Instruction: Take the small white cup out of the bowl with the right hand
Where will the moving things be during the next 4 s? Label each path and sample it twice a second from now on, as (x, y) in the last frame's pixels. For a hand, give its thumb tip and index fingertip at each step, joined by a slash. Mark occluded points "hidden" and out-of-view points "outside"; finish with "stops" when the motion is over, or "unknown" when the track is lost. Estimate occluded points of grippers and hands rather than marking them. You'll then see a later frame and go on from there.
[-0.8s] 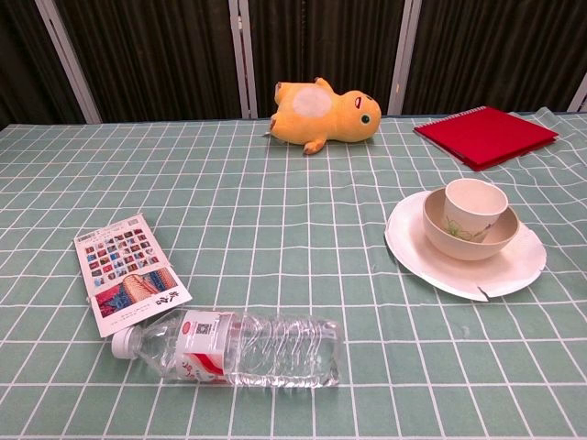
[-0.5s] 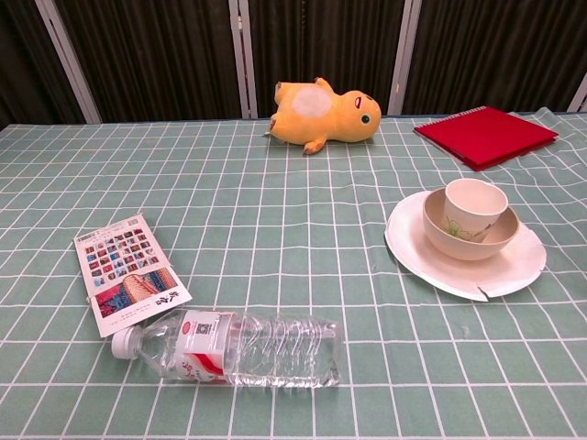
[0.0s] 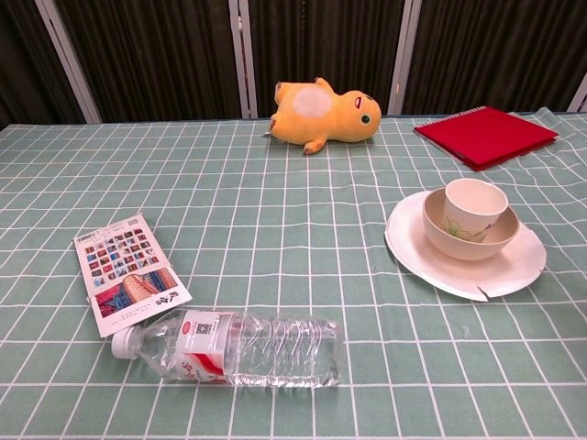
small white cup: (473, 212) (473, 212) (473, 212) (473, 212) (465, 212) hidden hidden (583, 235) (581, 233)
right robot hand: outside (496, 229)/(478, 186) (489, 225)/(477, 193) (487, 221)/(483, 208) (483, 208)/(481, 199) outside outside outside outside

